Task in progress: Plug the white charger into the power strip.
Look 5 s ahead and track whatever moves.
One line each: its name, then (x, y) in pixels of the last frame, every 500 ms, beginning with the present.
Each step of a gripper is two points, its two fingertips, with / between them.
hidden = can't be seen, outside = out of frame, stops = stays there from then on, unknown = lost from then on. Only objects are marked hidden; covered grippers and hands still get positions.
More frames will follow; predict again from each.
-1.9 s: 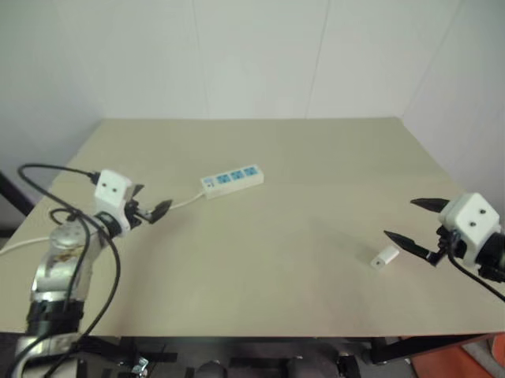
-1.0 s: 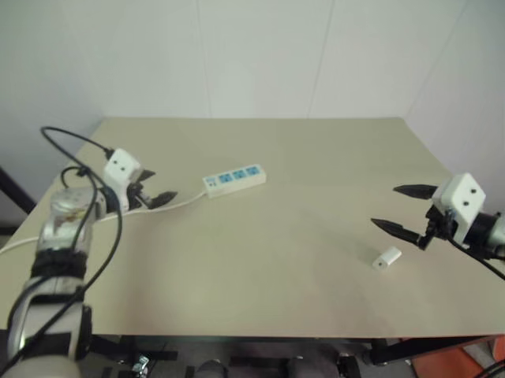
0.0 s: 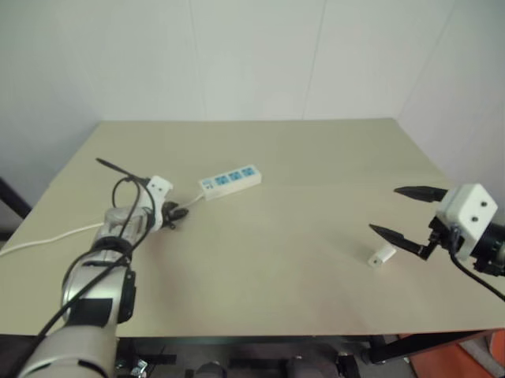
white power strip with blue sockets: (233, 181) (233, 180) (258, 199) (281, 220) (275, 221) (269, 223) (270, 224) (274, 221) (273, 220) (277, 224) (281, 228)
left gripper: (179, 204)/(189, 210) (189, 210)/(192, 213) (221, 236)/(223, 239) (241, 257)/(244, 262) (235, 241)/(242, 256) (230, 226)/(241, 249) (243, 221)/(260, 242) (248, 215)/(265, 236) (248, 215)/(264, 237) (250, 219)/(265, 240) (252, 222)/(266, 244)
right gripper: (394, 190)/(368, 224) (396, 189)/(370, 223) (397, 189)/(371, 223) (396, 190)/(370, 223) (392, 192)/(367, 226) (387, 195)/(364, 228) (386, 195)/(363, 229) (385, 194)/(361, 228) (383, 194)/(359, 228) (383, 192)/(359, 227) (384, 190)/(360, 225)

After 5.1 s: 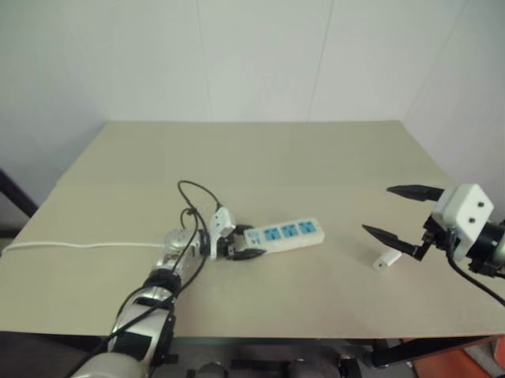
white power strip with blue sockets: (284, 235) (288, 249) (290, 259) stops
white charger: (385, 258) (385, 258) (385, 258) (385, 258) (385, 258) (385, 258) (385, 258) (384, 258) (374, 250) (328, 213) (296, 187)
left gripper: (254, 227)/(267, 251) (259, 235)/(267, 262) (262, 242)/(266, 271) stops
right gripper: (387, 189)/(361, 224) (391, 200)/(379, 238) (391, 210)/(396, 250) (381, 224)/(396, 258) (372, 238)/(396, 266) (366, 248)/(395, 271) (368, 251)/(391, 270) (371, 255)/(387, 269) (363, 247)/(372, 260) (320, 205)/(319, 221) (286, 181)/(282, 190)

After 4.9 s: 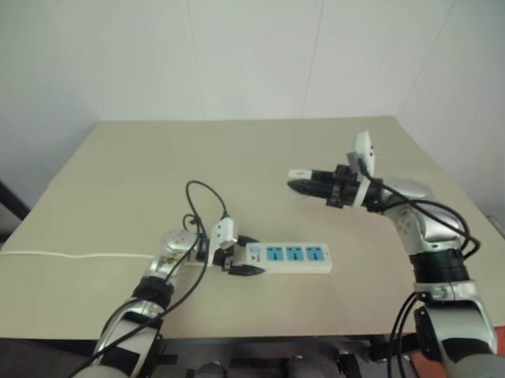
white power strip with blue sockets: (290, 259) (286, 255) (284, 255) (282, 254) (281, 254) (278, 254) (277, 254) (276, 257) stops
white charger: (300, 180) (279, 212) (265, 228) (261, 235) (259, 234) (257, 234) (256, 234) (257, 237) (258, 241) (262, 243) (256, 242)
left gripper: (260, 242)/(265, 271) (257, 239)/(264, 268) (254, 239)/(261, 267) (253, 239)/(260, 267) (252, 239)/(258, 267) (249, 239)/(255, 267) (249, 239)/(255, 267) (248, 241)/(253, 269) (247, 243)/(251, 273) (249, 243)/(253, 272) (245, 243)/(249, 272)
right gripper: (290, 175)/(286, 183) (271, 206)/(267, 214) (259, 220)/(254, 232) (255, 225)/(250, 239) (254, 225)/(250, 238) (252, 225)/(247, 238) (252, 225)/(246, 238) (252, 229)/(247, 241) (252, 233)/(248, 246) (256, 234)/(252, 247) (252, 233)/(247, 247)

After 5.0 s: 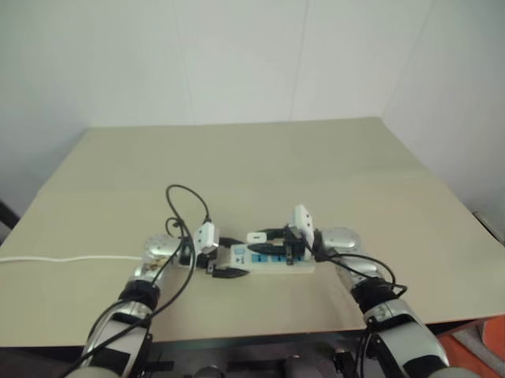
right gripper: (252, 233)/(247, 247) (254, 235)/(249, 250) (255, 234)/(251, 250) (256, 234)/(251, 249) (251, 235)/(247, 249) (249, 236)/(244, 251) (249, 236)/(243, 251) (244, 237)/(239, 251) (246, 238)/(241, 252) (245, 238)/(241, 256) (242, 238)/(240, 261)

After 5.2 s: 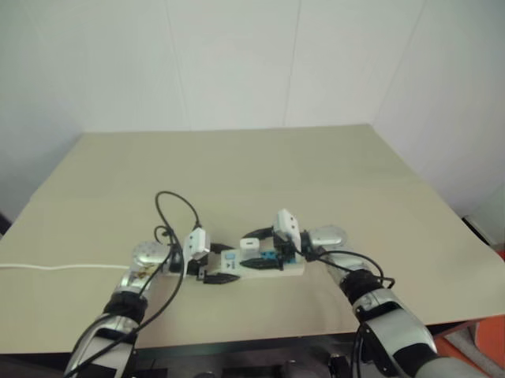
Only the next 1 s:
right gripper: (241, 238)/(239, 263) (250, 235)/(247, 265) (269, 239)/(267, 269)

